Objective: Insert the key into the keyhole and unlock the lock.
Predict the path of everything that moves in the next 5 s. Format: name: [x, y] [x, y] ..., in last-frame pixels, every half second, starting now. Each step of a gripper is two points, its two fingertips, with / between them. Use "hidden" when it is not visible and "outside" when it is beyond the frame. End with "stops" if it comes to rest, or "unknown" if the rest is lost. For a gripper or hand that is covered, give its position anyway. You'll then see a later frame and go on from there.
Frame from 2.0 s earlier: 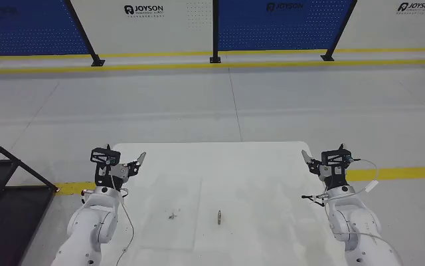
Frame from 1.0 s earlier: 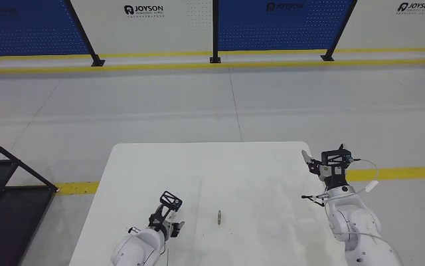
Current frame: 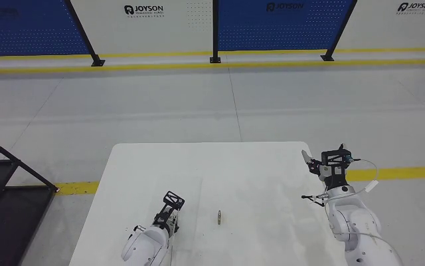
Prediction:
brass padlock: [219, 217] [219, 217] [219, 217] [219, 217] [219, 217] [219, 217] [219, 216] [219, 212] [219, 208] [220, 200] [223, 191]
robot's left gripper: [167, 212]/[178, 219] [170, 212]/[175, 215] [172, 213]/[172, 213] [177, 195]/[177, 196] [176, 194]/[177, 194] [176, 194]/[177, 194] [176, 194]/[177, 194] [176, 194]/[177, 194] [176, 194]/[177, 194] [176, 192]/[177, 192] [181, 198]/[181, 199]
robot's right gripper: [298, 152]/[340, 147] [298, 152]/[340, 147] [298, 152]/[340, 147] [298, 152]/[340, 147] [277, 168]/[316, 155] [214, 236]/[239, 203] [207, 232]/[233, 205] [210, 223]/[223, 210] [215, 217]/[215, 217] [220, 196]/[220, 196] [221, 192]/[222, 191]

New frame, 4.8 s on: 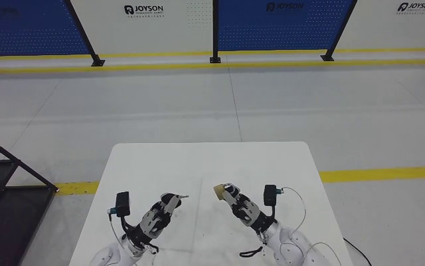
small silver key: [183, 197] [185, 199] [194, 197] [203, 194] [209, 194] [210, 195] [210, 196] [211, 196] [212, 197] stops
robot's left gripper: [179, 196]/[179, 196] [181, 198]/[181, 199] [176, 193]/[176, 193] [199, 194]/[199, 194] [203, 194]/[203, 194] [204, 194]/[204, 195] [206, 196]/[206, 196] [205, 191]/[204, 204] [206, 194]/[205, 201] [207, 198]/[207, 198] [208, 199]/[208, 199]

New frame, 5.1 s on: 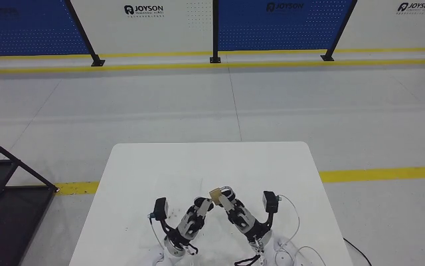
small silver key: [214, 199] [215, 202] [215, 202] [215, 203] [215, 203] [215, 203] [216, 202] [202, 214] [191, 223] stops
brass padlock: [220, 195] [221, 196] [221, 196] [221, 197] [221, 197] [222, 197] [224, 194] [206, 205] [193, 214] stops
robot's left gripper: [209, 200]/[210, 200] [212, 203]/[213, 204] [212, 205]/[212, 205] [212, 205]/[213, 205] [215, 206]/[215, 207] [215, 207]/[215, 208] [211, 206]/[213, 208] [164, 196]/[191, 229] [143, 202]/[168, 229] stops
robot's right gripper: [218, 196]/[218, 196] [219, 196]/[219, 195] [218, 196]/[218, 196] [218, 197]/[218, 196] [218, 197]/[218, 197] [219, 196]/[219, 196] [219, 196]/[220, 196] [212, 196]/[212, 195] [182, 224]/[183, 223] [177, 226]/[198, 207] [227, 204]/[256, 179]

